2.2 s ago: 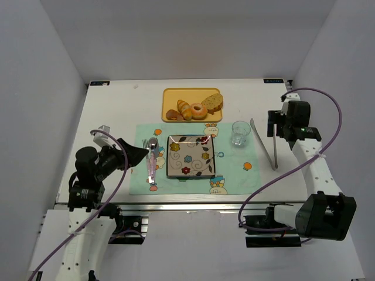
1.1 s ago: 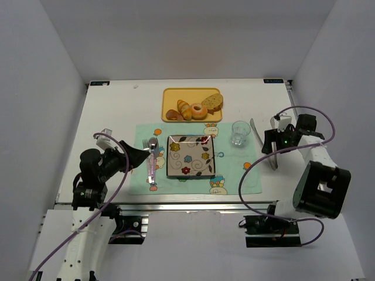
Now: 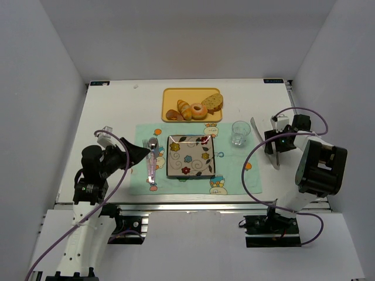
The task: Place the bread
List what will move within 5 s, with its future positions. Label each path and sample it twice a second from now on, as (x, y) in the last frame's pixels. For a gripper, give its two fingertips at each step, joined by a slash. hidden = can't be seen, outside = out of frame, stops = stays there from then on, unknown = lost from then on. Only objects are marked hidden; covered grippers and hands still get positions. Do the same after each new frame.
metal tongs: (268, 142) (270, 141) (273, 129) (269, 101) (245, 96) (218, 107) (197, 120) (191, 120) (190, 117) stops
robot's right gripper: (266, 151)/(281, 148) (268, 150)/(279, 147) (271, 149)/(272, 149) (275, 108)/(278, 107) (248, 103)/(253, 102) (216, 116)/(221, 112) (203, 130)/(208, 124) (197, 125)/(202, 118) (194, 123)/(199, 116) stops

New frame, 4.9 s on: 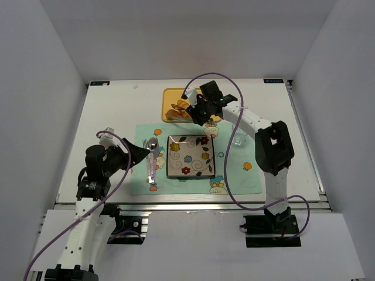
metal tongs: (189, 115) (188, 116) (188, 116) (200, 134) (209, 152) (214, 141) (247, 115) (268, 124) (272, 143) stops
small brown bread piece: (174, 115) (174, 114) (172, 113) (179, 131) (188, 152) (190, 157) stops
robot's left gripper: (139, 156)/(149, 150) (139, 155)/(149, 150) (139, 155)/(149, 150) (138, 157)/(147, 152) (136, 160)/(146, 155) (136, 162)/(145, 157) (136, 161)/(146, 155) stops
robot's right gripper: (194, 123)/(199, 116) (194, 122)/(196, 118) (191, 115)/(193, 111) (210, 144)/(212, 140) (215, 163)/(220, 156) (220, 153)/(225, 146) (248, 119)/(254, 117) (275, 136)/(280, 136) (270, 153)/(281, 153) (273, 148)/(289, 147) (280, 122)/(299, 121)

